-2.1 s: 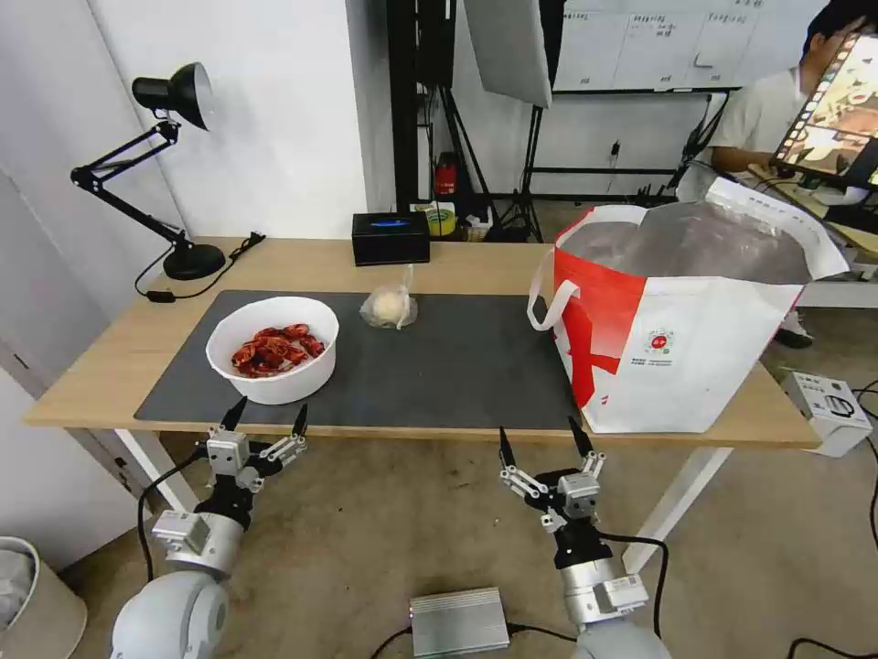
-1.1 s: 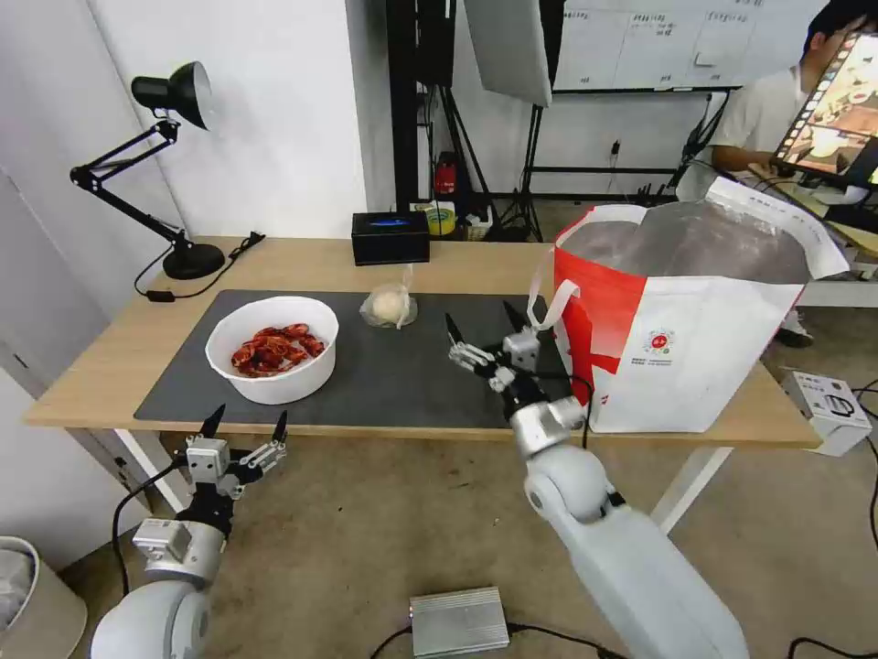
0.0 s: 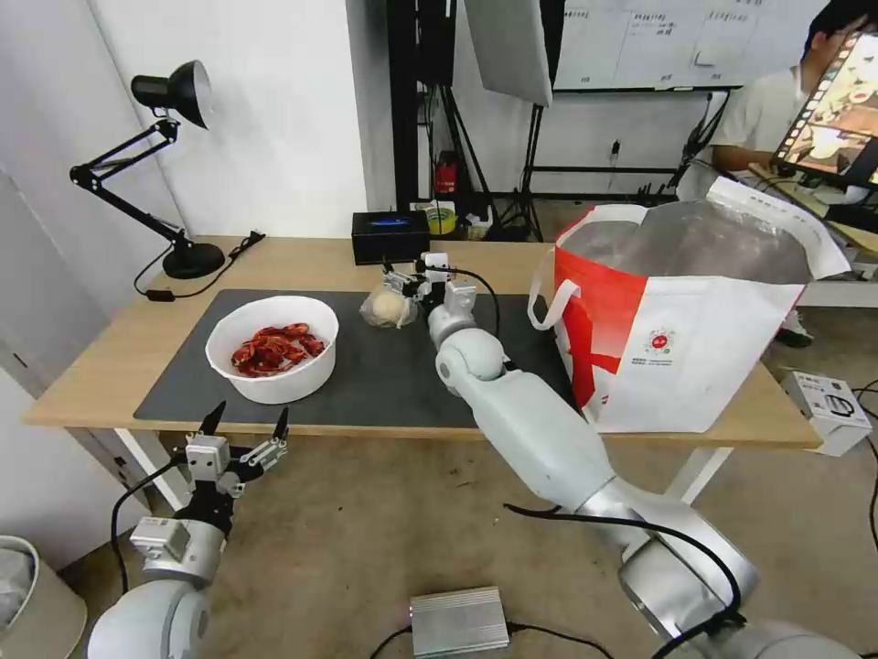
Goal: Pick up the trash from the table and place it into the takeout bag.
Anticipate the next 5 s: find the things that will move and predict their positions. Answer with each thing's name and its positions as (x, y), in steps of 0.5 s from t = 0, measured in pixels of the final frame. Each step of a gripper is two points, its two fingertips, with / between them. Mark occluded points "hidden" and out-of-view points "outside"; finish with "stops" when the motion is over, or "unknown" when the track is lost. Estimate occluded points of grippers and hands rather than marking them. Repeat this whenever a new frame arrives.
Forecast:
bun in clear plastic bag: (390, 305) (390, 305) (389, 305) (388, 304) (390, 303) (394, 301) (399, 293) (406, 281) (413, 269) (486, 235) (575, 195)
robot's left gripper: (220, 405)/(286, 410) (225, 407)/(291, 411) (234, 411)/(299, 416) (242, 418)/(306, 424) (245, 420)/(308, 427) (246, 421)/(309, 427) (241, 419)/(304, 424) (223, 416)/(288, 419) (215, 420)/(281, 423) (222, 418)/(287, 422) (253, 420)/(315, 427)
robot's right gripper: (435, 256)/(386, 259) (436, 265)/(390, 266) (429, 275)/(384, 276) (427, 299)/(383, 303) (427, 304)/(388, 307) (415, 307)/(400, 308) (405, 313)/(405, 313) (409, 282)/(409, 282) (420, 257)/(420, 257) (480, 220)/(480, 221) (568, 176)/(567, 176)

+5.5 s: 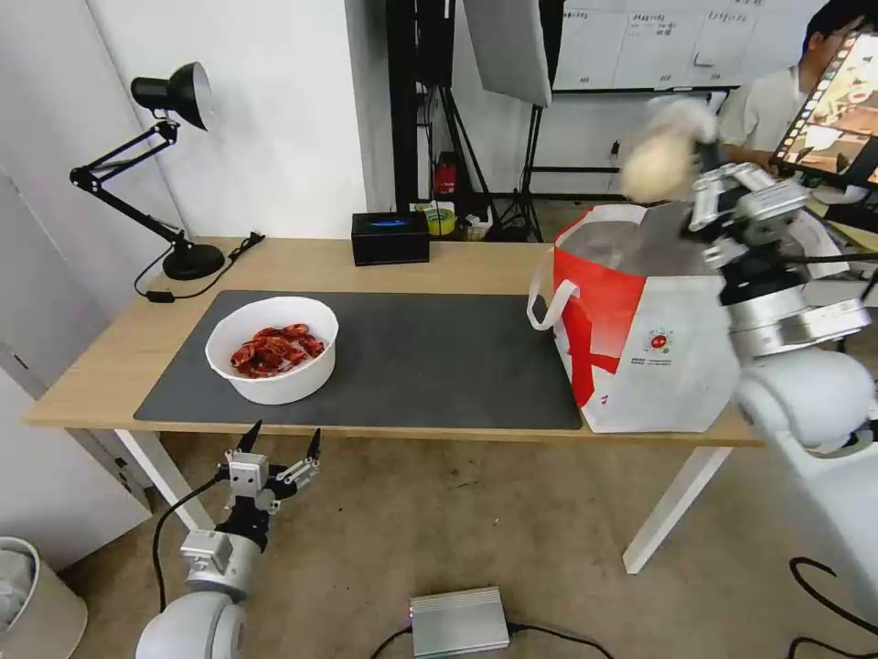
bun in clear plastic bag: (664, 155) (727, 154) (718, 197) (708, 240) hidden hidden hidden hidden hidden hidden hidden
robot's left gripper: (257, 424)/(318, 431) (258, 424)/(319, 431) (246, 419)/(309, 427) (248, 416)/(311, 425) (244, 414)/(308, 422) (241, 416)/(306, 424) (237, 413)/(302, 420) stops
robot's right gripper: (696, 125)/(695, 125) (770, 115)/(770, 115) (751, 178)/(751, 178) (732, 213)/(731, 213) (744, 229)/(712, 214) (759, 234)/(700, 204) (729, 159)/(662, 148) (643, 236)/(572, 247) (611, 322)/(543, 337) (607, 377)/(541, 385) (598, 401)/(531, 408)

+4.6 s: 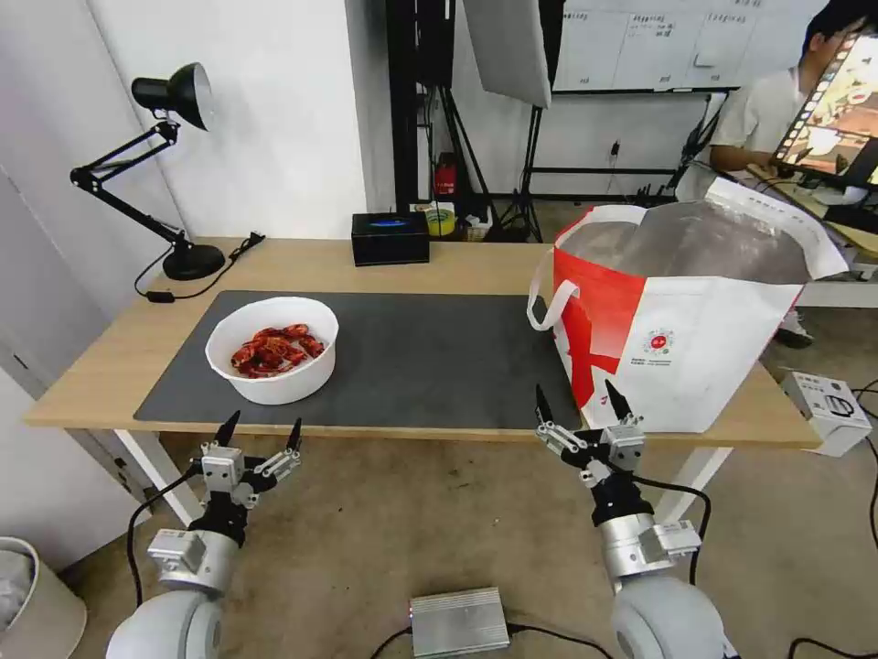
robot's left gripper: (235, 414)/(299, 420) (235, 410)/(300, 415) (232, 411)/(297, 416) (231, 413)/(297, 418) (193, 376)/(263, 379) (193, 339)/(259, 342) (203, 329)/(263, 329) (209, 310)/(265, 309) (200, 319)/(253, 317) (204, 328)/(256, 326) (207, 334)/(259, 332)
robot's right gripper: (605, 385)/(538, 390) (593, 405)/(526, 412) (582, 412)/(517, 420) stops

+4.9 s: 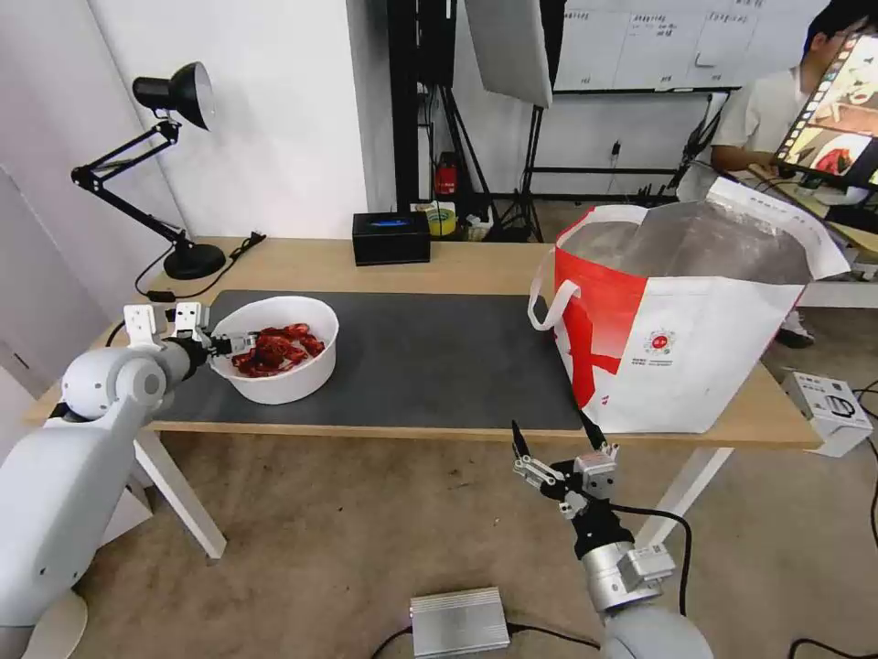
white bowl with crayfish shells: (273, 349) (276, 346) (285, 357) (296, 354) (325, 353) (354, 351) (416, 331) (478, 311) (540, 291) (617, 273) (705, 247)
robot's left gripper: (206, 334)/(258, 332) (224, 335)/(257, 334) (240, 335)/(245, 335) (247, 330)/(247, 330) (265, 331)/(265, 331) (300, 320)/(300, 320) (370, 293)/(371, 293) (437, 266)/(437, 266) (471, 236)/(471, 236) (536, 218)/(537, 218) (626, 185)/(627, 185)

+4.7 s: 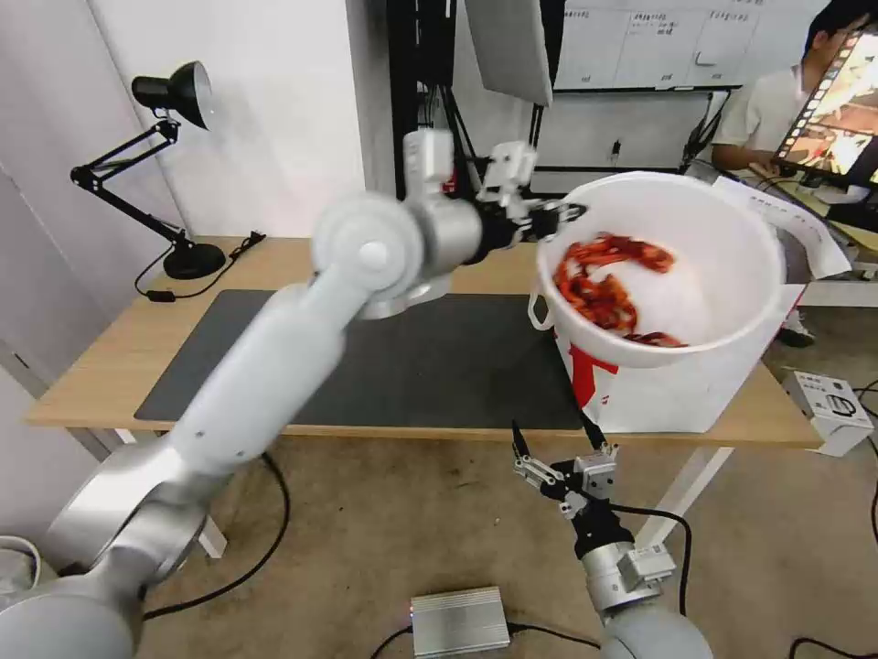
white bowl with crayfish shells: (660, 268) (735, 233) (760, 194) (731, 183) (686, 185) (663, 217) (657, 250) (645, 281) (638, 292) stops
robot's left gripper: (580, 207)/(580, 207) (644, 175)/(644, 175) (678, 143)/(678, 143) (646, 139)/(646, 139) (600, 152)/(600, 152) (588, 184)/(588, 184) (586, 195)/(596, 194) (568, 203)/(618, 198) (561, 203)/(628, 205) (548, 177)/(610, 196) (444, 205)/(498, 228)

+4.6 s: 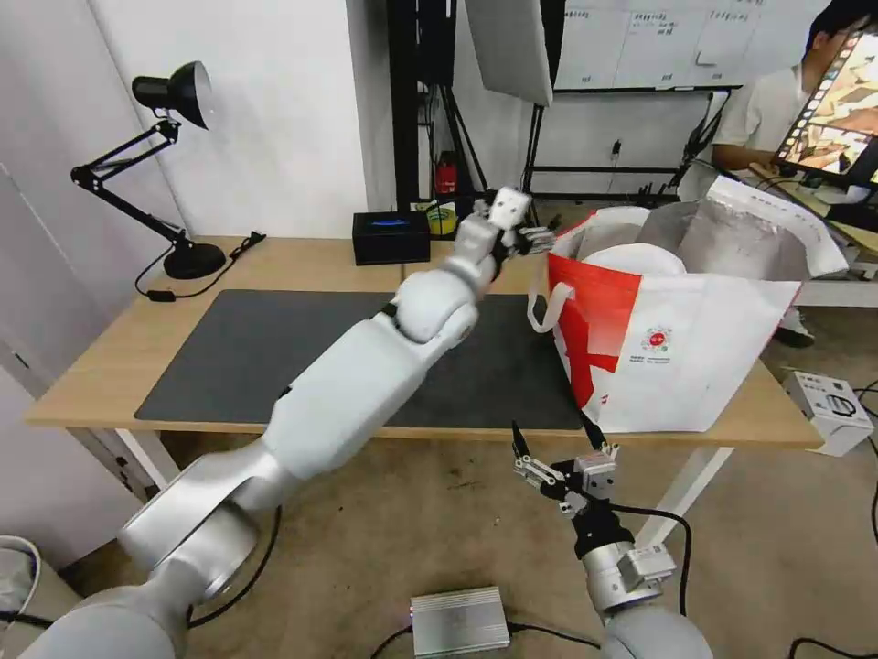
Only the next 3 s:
robot's left gripper: (527, 182)/(586, 205) (429, 208)/(484, 231) (372, 257)/(426, 281) (299, 322)/(358, 335) (279, 378)/(340, 383) (276, 398)/(337, 402) (273, 401)/(334, 407)

